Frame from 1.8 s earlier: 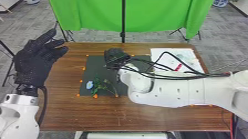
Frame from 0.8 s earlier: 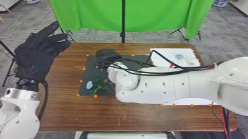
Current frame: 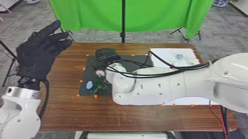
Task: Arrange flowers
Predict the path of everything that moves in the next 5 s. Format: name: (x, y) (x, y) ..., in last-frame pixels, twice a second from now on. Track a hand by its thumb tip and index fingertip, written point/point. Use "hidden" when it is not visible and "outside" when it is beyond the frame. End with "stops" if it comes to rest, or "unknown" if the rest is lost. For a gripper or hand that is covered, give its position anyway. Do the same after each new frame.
left hand: (60, 50)/(72, 42) (55, 53)/(67, 44) (54, 55)/(66, 47) (55, 56)/(66, 48) (55, 56)/(67, 48) (53, 59)/(65, 50) (51, 64)/(62, 56) (47, 72)/(58, 63) (53, 67)/(65, 59) (55, 68)/(66, 59) (56, 69)/(67, 60)
right hand: (101, 68)/(96, 66) (96, 68)/(89, 67) (100, 74)/(94, 73) (103, 78)/(98, 76) (104, 78)/(99, 76) (105, 78)/(101, 76) (114, 73)/(107, 70) (156, 63)/(148, 60) (198, 66)/(190, 64) (199, 70)/(191, 68) (199, 73)/(192, 72)

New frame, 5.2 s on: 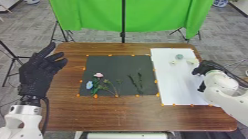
pale blue flower head: hidden hidden hidden hidden (146, 64) (125, 64) hidden hidden hidden hidden hidden
left hand: (56, 69)/(67, 61) (55, 69)/(66, 61) (54, 70)/(65, 61) (50, 70)/(62, 61) (40, 70)/(52, 61) (42, 63)/(54, 55) (47, 57)/(58, 49) (49, 56)/(61, 47) (50, 55)/(61, 47) (50, 55)/(62, 47) (47, 58)/(59, 50)
right hand: (200, 75)/(193, 73) (200, 76)/(195, 75) (198, 77)/(195, 76) (187, 73)/(184, 71) (155, 68)/(151, 66) (123, 70)/(119, 67) (106, 79)/(102, 77) (103, 81)/(100, 79) (103, 81)/(99, 79) (103, 81)/(99, 79) (105, 79)/(99, 76)

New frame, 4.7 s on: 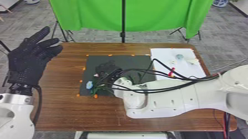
small white daisy head: (173, 62) (173, 62) (173, 62) (173, 62) hidden hidden hidden hidden hidden (120, 75) (116, 78)
left hand: (51, 56)/(63, 47) (44, 60)/(56, 52) (47, 64)/(58, 56) (49, 66)/(60, 57) (49, 66)/(61, 57) (50, 66)/(61, 57) (50, 66)/(61, 57) (52, 64)/(63, 55) (55, 60)/(66, 52) (57, 57)/(69, 49) (58, 58)/(69, 49)
right hand: (103, 81)/(98, 79) (106, 76)/(100, 74) (146, 64)/(139, 62) (175, 60)/(168, 59) (177, 64)/(170, 65) (176, 66)/(171, 66) (176, 66)/(173, 65) (162, 69)/(159, 67) (142, 72)/(138, 70) (122, 76)/(118, 73) (118, 79)/(115, 76)

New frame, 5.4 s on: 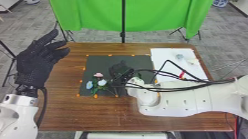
large white flower head: (192, 61) (192, 61) (192, 61) (192, 61) (192, 61) hidden (192, 61) (192, 61) (193, 64) (184, 58) (149, 51)
left hand: (59, 58)/(70, 50) (58, 59)/(70, 51) (58, 60)/(69, 52) (58, 61)/(69, 53) (55, 63)/(66, 55) (53, 65)/(65, 57) (51, 68)/(62, 60) (50, 69)/(62, 60) (50, 69)/(61, 60) (48, 69)/(59, 60) (47, 67)/(59, 58)
right hand: (116, 81)/(112, 79) (116, 80)/(111, 78) (115, 79)/(110, 77) (115, 78)/(108, 76) (126, 64)/(119, 62) (173, 52)/(165, 51) (195, 59)/(188, 59) (195, 64)/(188, 65) (196, 68)/(192, 66) (187, 62)/(184, 59) (154, 55)/(150, 52)

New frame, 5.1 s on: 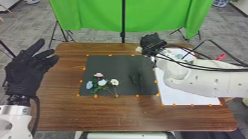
large white flower head: (141, 50) (126, 64) (127, 67) (126, 69) (126, 70) stops
right hand: (146, 53)/(142, 50) (129, 68)/(126, 64) (130, 69)/(126, 66) (130, 70)/(125, 67) (135, 69)/(129, 67) (159, 60)/(152, 59) (181, 53)/(175, 54) (183, 61)/(176, 62) (182, 64)/(178, 66) (181, 64)/(178, 63) (171, 59)/(168, 58)

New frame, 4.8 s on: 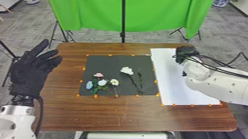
left hand: (51, 66)/(62, 58) (50, 66)/(61, 57) (50, 66)/(61, 57) (50, 66)/(62, 57) (51, 65)/(62, 57) (51, 66)/(62, 57) (51, 66)/(62, 58) (49, 71)/(60, 62) (47, 75)/(57, 65) stops
right hand: (181, 63)/(177, 61) (157, 54)/(153, 52) (140, 65)/(136, 62) (140, 70)/(136, 68) (140, 70)/(136, 68) (142, 69)/(136, 67) (141, 66)/(133, 64) (136, 66)/(127, 61) (139, 71)/(135, 64) (166, 59)/(163, 54) (188, 49)/(186, 45)

